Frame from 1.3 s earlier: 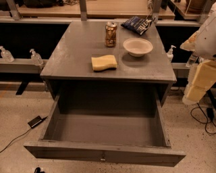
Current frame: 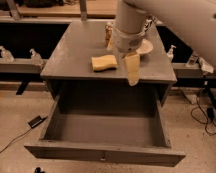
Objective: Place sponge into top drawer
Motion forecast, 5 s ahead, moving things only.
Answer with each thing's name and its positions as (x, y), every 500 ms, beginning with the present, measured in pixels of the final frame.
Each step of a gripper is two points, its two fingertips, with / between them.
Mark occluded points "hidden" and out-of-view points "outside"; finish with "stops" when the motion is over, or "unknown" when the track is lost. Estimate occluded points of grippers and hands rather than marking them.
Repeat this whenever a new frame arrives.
yellow sponge: (104, 63) (104, 63) (104, 63) (104, 64) (105, 65) (105, 67) (100, 64) (116, 67) (125, 70) (124, 73) (132, 83)
robot gripper: (133, 84)/(108, 49) (118, 80)/(95, 50) (107, 75)/(89, 48) (102, 71)/(89, 47) (103, 73)/(94, 53) (105, 75)/(99, 59) (100, 73)/(95, 59) (115, 76)/(109, 61) (124, 79)/(118, 63) (123, 82)/(117, 66) (131, 92)/(125, 75)

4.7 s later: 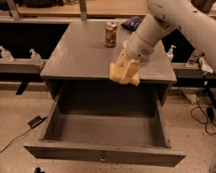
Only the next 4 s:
yellow sponge: (124, 74) (133, 89) (135, 108) (129, 114) (129, 111) (125, 119) (123, 122) stops
robot gripper: (123, 83)/(117, 67) (132, 98)/(125, 81) (134, 117)/(128, 101) (129, 122)/(123, 106) (127, 120)/(122, 103) (131, 127)/(121, 97) (136, 130)/(123, 95) (142, 132)/(129, 95) (153, 138)/(138, 98)

